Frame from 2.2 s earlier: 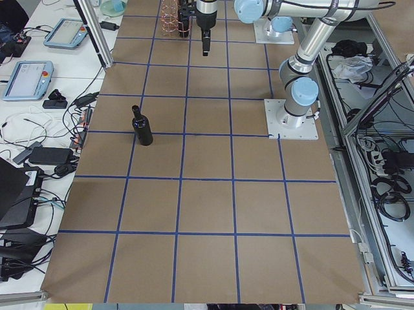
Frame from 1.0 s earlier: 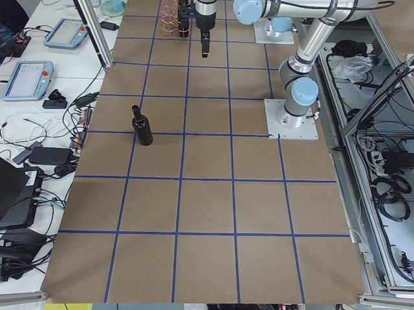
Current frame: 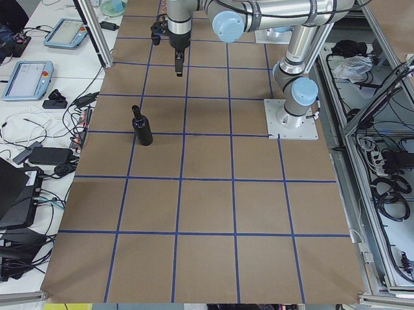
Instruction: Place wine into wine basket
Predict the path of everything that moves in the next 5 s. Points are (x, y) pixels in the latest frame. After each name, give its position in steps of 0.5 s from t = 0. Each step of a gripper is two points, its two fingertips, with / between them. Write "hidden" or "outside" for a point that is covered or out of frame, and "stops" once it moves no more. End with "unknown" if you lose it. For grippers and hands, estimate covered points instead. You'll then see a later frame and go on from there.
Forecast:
dark wine bottle: (142, 127) (142, 127) (142, 127) (142, 127) (142, 127) (142, 127) (144, 120) (148, 107) (151, 94) (162, 78) (179, 62)
robot's left gripper: (180, 76)/(181, 60) (154, 100)/(157, 83) (138, 116)/(141, 100) (134, 121)/(137, 105) (135, 123)/(138, 107) (137, 122)/(139, 111) (141, 119)/(142, 114) (140, 112)/(141, 106) (147, 90)/(148, 84) (162, 65)/(162, 60) (183, 49)/(183, 45)

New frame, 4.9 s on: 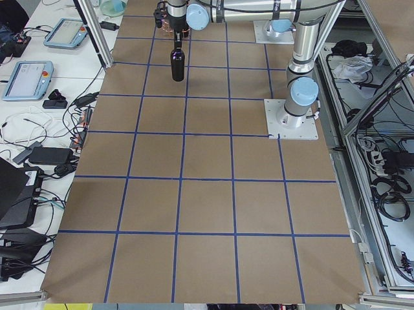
dark wine bottle: (178, 62) (189, 59) (196, 57) stops
robot's left gripper: (181, 50)/(180, 46) (195, 47)/(195, 42) (197, 46)/(196, 42) (196, 47)/(196, 42) (196, 48)/(196, 43) (195, 46)/(195, 38) (189, 36)/(188, 23) (178, 46)/(176, 31) (177, 67)/(176, 52) (180, 75)/(179, 60) (181, 77)/(181, 62)
robot's right gripper: outside outside outside outside outside outside outside outside (199, 18)/(202, 8) (196, 37)/(198, 26) (196, 42)/(199, 31)

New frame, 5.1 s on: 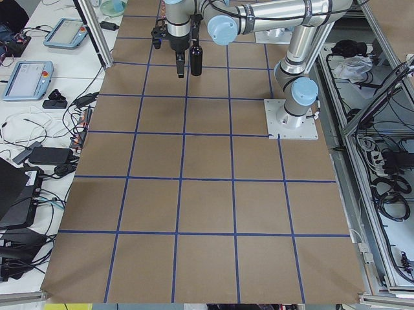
dark wine bottle: (196, 57) (196, 57) (196, 57) (197, 46) (200, 25) hidden hidden hidden hidden hidden hidden
robot's left gripper: (181, 78)/(181, 63) (183, 79)/(183, 64) (185, 80)/(185, 65) (186, 80)/(185, 65) (186, 78)/(185, 63) (190, 60)/(188, 46) (195, 49)/(194, 36) (198, 50)/(197, 36) stops
robot's right gripper: (196, 42)/(198, 32) (195, 44)/(198, 34) (196, 44)/(198, 38) (196, 41)/(197, 37) (199, 12)/(200, 8) outside outside outside outside outside outside

